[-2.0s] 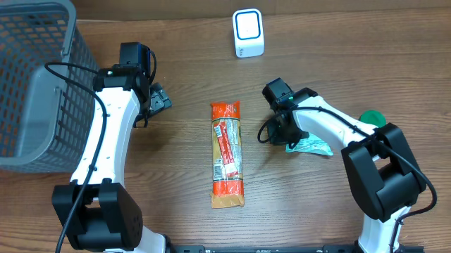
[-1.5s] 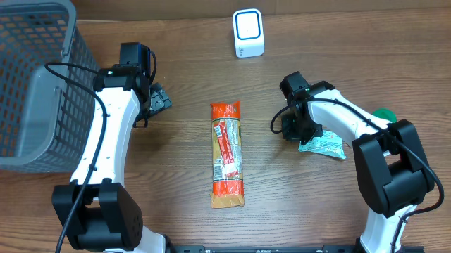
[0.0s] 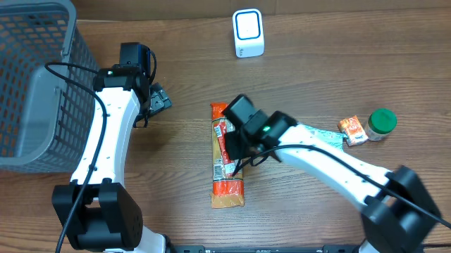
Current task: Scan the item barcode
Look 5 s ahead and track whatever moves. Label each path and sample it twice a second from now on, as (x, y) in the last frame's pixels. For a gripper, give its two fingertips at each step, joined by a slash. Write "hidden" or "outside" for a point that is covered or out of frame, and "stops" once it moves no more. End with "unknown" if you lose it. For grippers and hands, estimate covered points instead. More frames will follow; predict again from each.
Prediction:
red stick sachet: (225, 149) (225, 149) (225, 149) (225, 149) (225, 149) (225, 149) (226, 149) (226, 148) (228, 144) (233, 135) (238, 132)
right gripper: (228, 154)/(235, 150) (226, 163)/(234, 160) (226, 164)/(235, 161) (226, 164)/(235, 161) (226, 164)/(234, 161) (227, 164)/(233, 162) (227, 166)/(232, 164) (228, 170)/(232, 169) (231, 168)/(234, 167) (241, 158)/(244, 156) (249, 154)/(252, 152)

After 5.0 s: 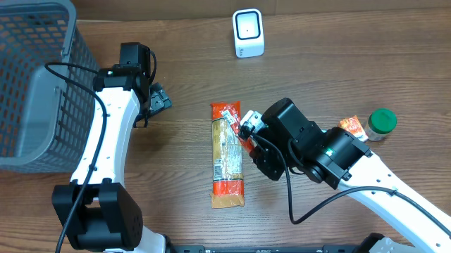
red stick sachet: (239, 131) (232, 144) (229, 158) (227, 171) stops
right gripper: (249, 154)/(252, 152) (243, 162)/(246, 159) (239, 170)/(242, 167) (236, 179)/(238, 175) (240, 174)/(242, 169) (245, 178)/(246, 174) (245, 182)/(245, 179) (245, 181)/(245, 177) (243, 182)/(244, 178) stops

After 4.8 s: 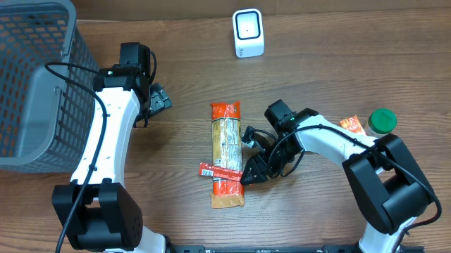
red stick sachet: (225, 174) (225, 174) (225, 174) (225, 174) (225, 174) (224, 174) (227, 170) (229, 168) (235, 159) (253, 113) (261, 58)
right gripper: (240, 183)/(241, 179) (242, 182)/(243, 178) (243, 181)/(244, 177) (242, 180)/(243, 176) (241, 180)/(241, 176) (241, 180)/(242, 176) (245, 177)/(245, 174) (247, 175)/(247, 172) (250, 166)/(251, 164) (260, 126)/(263, 124) (268, 75)/(271, 72)

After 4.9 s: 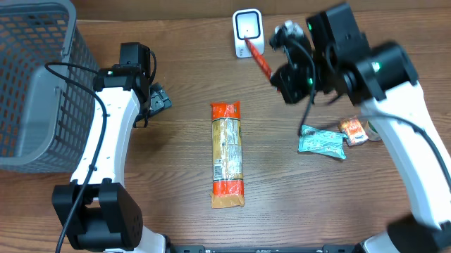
red stick sachet: (261, 63) (260, 36) hidden (248, 27) (247, 27) (245, 28) hidden hidden hidden hidden (276, 38)
right gripper: (271, 82)/(273, 79) (260, 48)/(263, 45) (248, 43)/(251, 41) (244, 42)/(248, 42) (240, 42)/(243, 42) (235, 42)/(239, 43) (235, 43)/(238, 44) (233, 44)/(237, 45) (233, 44)/(237, 45) (255, 45)/(259, 45) (278, 51)/(281, 49)

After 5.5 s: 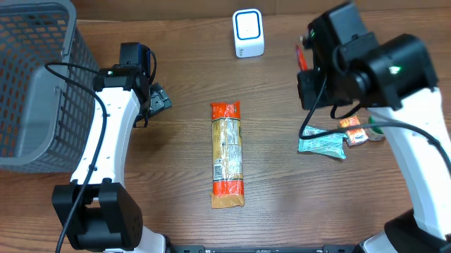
red stick sachet: (304, 67) hidden hidden hidden (329, 119) stops
spaghetti pack with orange ends: (227, 155) (227, 155) (227, 155) (227, 155) (227, 155) (227, 155) (227, 155) (232, 155) (249, 154) (255, 152) (255, 151)
right gripper: (302, 76)/(307, 74) (315, 134)/(319, 131) (306, 132)/(309, 124) (297, 131)/(300, 116) (266, 137)/(267, 116) (218, 143)/(231, 128) (207, 145)/(237, 140) (214, 160)/(243, 149) (230, 165)/(255, 147) (237, 163)/(260, 144) (238, 163)/(260, 143)

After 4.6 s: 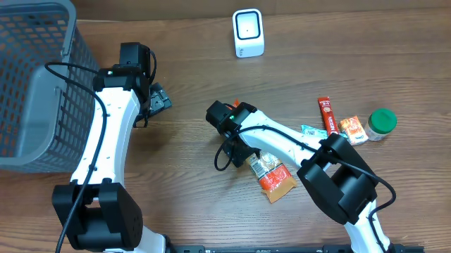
spaghetti pack with orange ends: (255, 151) (255, 151) (252, 151) (249, 152) (249, 152) (247, 150) (247, 154) (246, 157) stops
right gripper: (237, 162)/(260, 143) (238, 163)/(260, 143) (234, 162)/(257, 141) (226, 157)/(250, 135) (227, 155)/(249, 135) (233, 153)/(249, 136) (231, 162)/(246, 142) (230, 168)/(243, 145) (229, 166)/(243, 145) (230, 164)/(243, 144) (228, 162)/(241, 143)

